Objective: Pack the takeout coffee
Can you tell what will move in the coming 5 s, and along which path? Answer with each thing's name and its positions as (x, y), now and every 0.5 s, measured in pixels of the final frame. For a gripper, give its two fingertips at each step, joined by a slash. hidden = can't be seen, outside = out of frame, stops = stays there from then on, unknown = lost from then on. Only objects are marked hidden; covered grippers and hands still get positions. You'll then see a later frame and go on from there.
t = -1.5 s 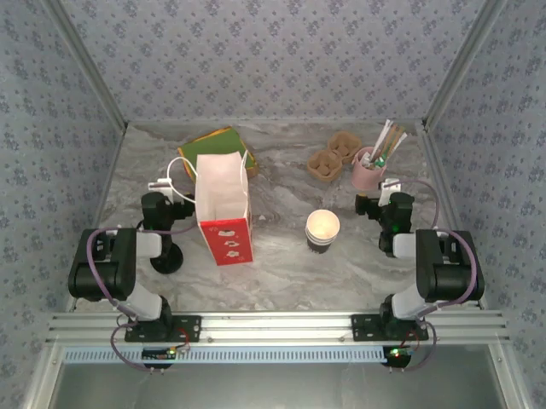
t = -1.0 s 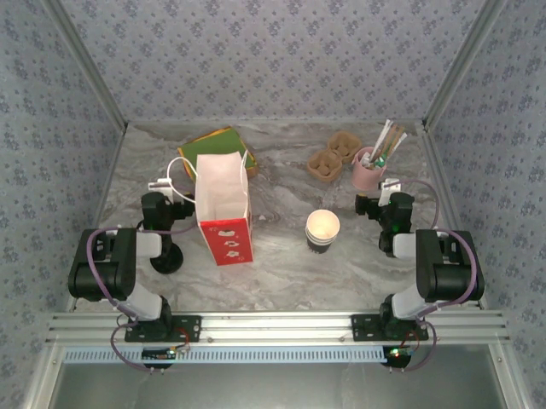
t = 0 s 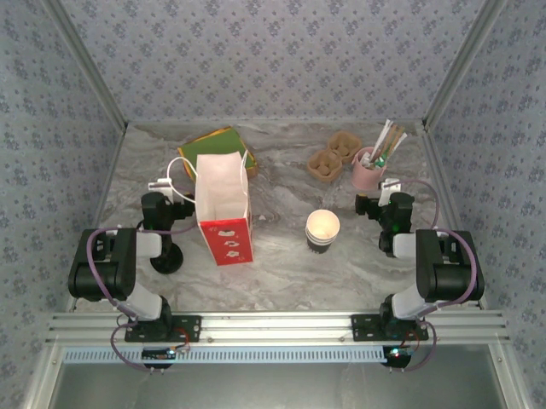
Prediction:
paper coffee cup: (322, 228) (322, 228) (322, 228) (322, 228) (322, 228) (322, 228) (322, 226) (322, 223) (324, 215) (328, 200) (328, 193)
stack of paper cups: (322, 233) (322, 233) (322, 233) (322, 233) (322, 233) (322, 233) (322, 231) (322, 229) (323, 220) (327, 205) (327, 199)
robot's left gripper: (157, 196)/(186, 194) (149, 185)/(178, 181) (124, 183)/(154, 166) (122, 154)/(153, 134) (174, 148)/(207, 137) (185, 147)/(218, 139) stops
robot's right gripper: (363, 195)/(391, 195) (367, 191)/(396, 193) (406, 175)/(432, 194) (368, 168)/(396, 180) (339, 199)/(349, 200) (333, 219)/(342, 220) (337, 226)/(344, 227) (339, 225)/(339, 225) (339, 212)/(339, 212) (343, 196)/(343, 196) (342, 191)/(342, 191)

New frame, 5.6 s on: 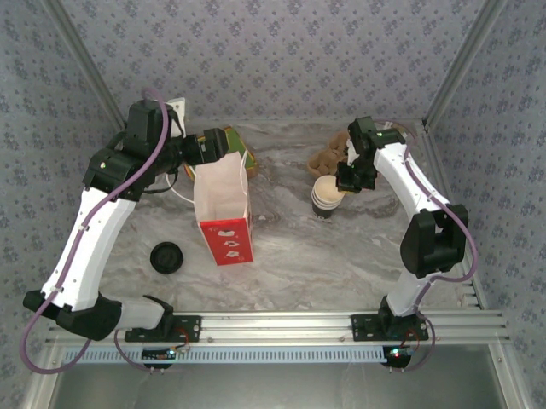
robot's left gripper: (188, 146)/(222, 140) (187, 146)/(222, 140) (187, 146)/(222, 140) (187, 146)/(222, 140) (189, 146)/(223, 141) (196, 141)/(231, 138) (266, 141)/(293, 143) (305, 172)/(320, 173) (298, 189)/(308, 186) (303, 194)/(311, 190) (306, 197)/(313, 193)

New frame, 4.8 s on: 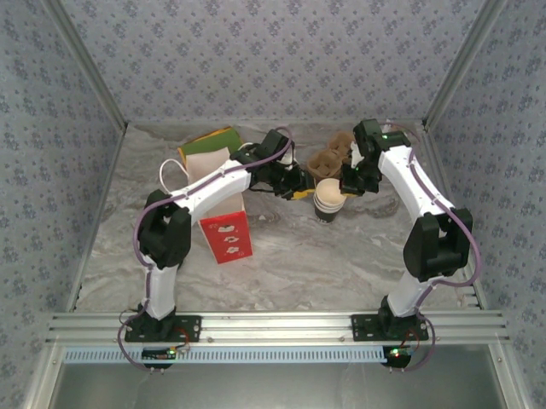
paper coffee cup: (330, 198) (331, 197) (331, 198) (331, 198) (332, 195) (333, 189) (337, 182) (334, 186) (315, 212) (297, 232) (296, 235)
robot's left gripper: (306, 195)/(314, 191) (308, 200)/(316, 196) (309, 200)/(317, 196) (308, 203)/(316, 199) (308, 203)/(316, 198) (304, 201)/(314, 196) (302, 182)/(315, 176) (290, 147)/(315, 141) (246, 136)/(279, 133) (213, 159)/(248, 156) (203, 163)/(238, 159)
robot's right gripper: (345, 194)/(345, 194) (346, 194)/(346, 194) (346, 195)/(346, 195) (345, 194)/(345, 194) (346, 195)/(346, 195) (348, 189)/(348, 189) (353, 179)/(353, 179) (353, 183)/(353, 183) (329, 217)/(329, 217) (311, 228)/(311, 228) (308, 234)/(308, 234)

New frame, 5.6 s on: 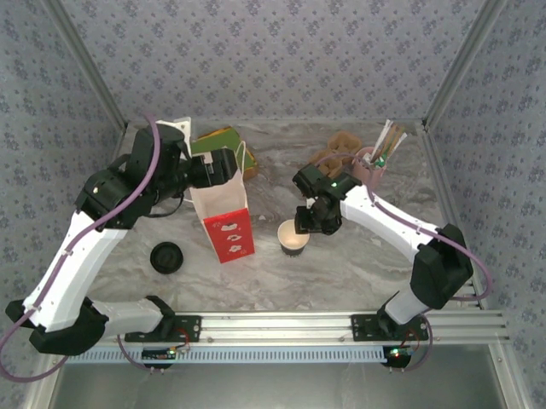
black cup lid: (166, 257) (166, 257) (166, 257) (166, 257) (166, 257) (165, 257) (159, 237) (150, 187) (160, 140) (241, 105) (275, 101)
robot's left gripper: (195, 164)/(230, 159) (135, 191)/(170, 173) (121, 241)/(146, 216) (159, 250)/(174, 237) (171, 248)/(181, 240) (174, 249)/(179, 246) (171, 246)/(172, 245) (152, 204)/(153, 203) (164, 126)/(166, 124) (249, 99)/(250, 98) (278, 93)/(279, 93)
robot's right gripper: (302, 231)/(314, 231) (291, 211)/(323, 210) (293, 197)/(326, 195) (296, 195)/(329, 194) (297, 193)/(330, 192) (298, 191)/(331, 191) (298, 191)/(330, 190) (298, 191)/(330, 190) (298, 175)/(330, 175) (317, 129)/(343, 135) (320, 108)/(331, 116)

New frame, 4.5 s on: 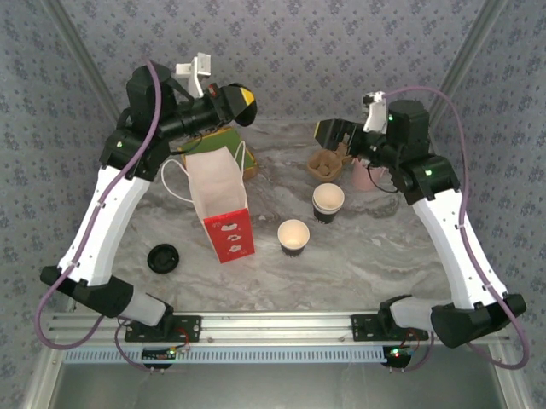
black cup lid: (241, 105) (275, 101) (282, 103) (282, 103) (281, 103) (280, 101) (280, 102) (281, 104) (288, 113) (292, 153) (292, 190)
robot's left gripper: (249, 99)/(250, 98) (278, 94)/(279, 93) (284, 97)/(284, 96) (283, 97)/(283, 96) (283, 95)/(282, 94) (283, 95)/(283, 94) (283, 96)/(283, 95) (283, 97)/(283, 95) (271, 103)/(271, 90) (239, 116)/(244, 104) (222, 136)/(237, 123)
robot's right gripper: (317, 129)/(343, 134) (320, 107)/(330, 116) (299, 93)/(300, 105) (297, 87)/(291, 101) (289, 96)/(282, 112) (290, 95)/(281, 110) (288, 96)/(280, 110) (287, 97)/(281, 110) (292, 105)/(289, 117) (289, 151)/(302, 156) (285, 198)/(305, 192)

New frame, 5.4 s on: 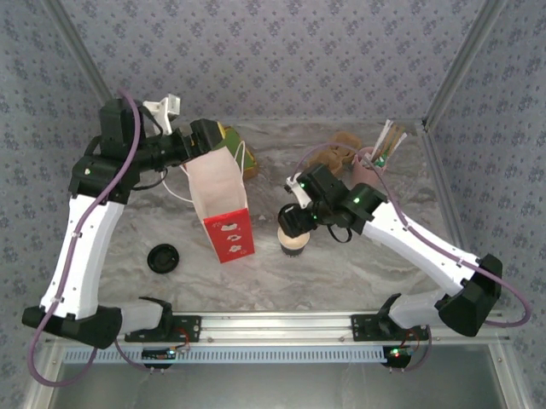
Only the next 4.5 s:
black cup lid: (293, 220) (293, 233) stops
robot's left gripper: (200, 145)/(222, 133) (195, 153)/(219, 142) (194, 155)/(218, 143) (194, 155)/(218, 143) (194, 155)/(218, 143) (194, 156)/(219, 144) (194, 156)/(219, 144) (195, 156)/(219, 144) (207, 161)/(233, 151) (237, 159)/(269, 160)
robot's right gripper: (286, 224)/(307, 211) (287, 239)/(307, 224) (285, 239)/(304, 224) (284, 240)/(303, 226) (284, 241)/(304, 227) (283, 242)/(304, 227) (282, 243)/(305, 227) (281, 242)/(305, 225) (281, 233)/(307, 216) (300, 211)/(331, 205)

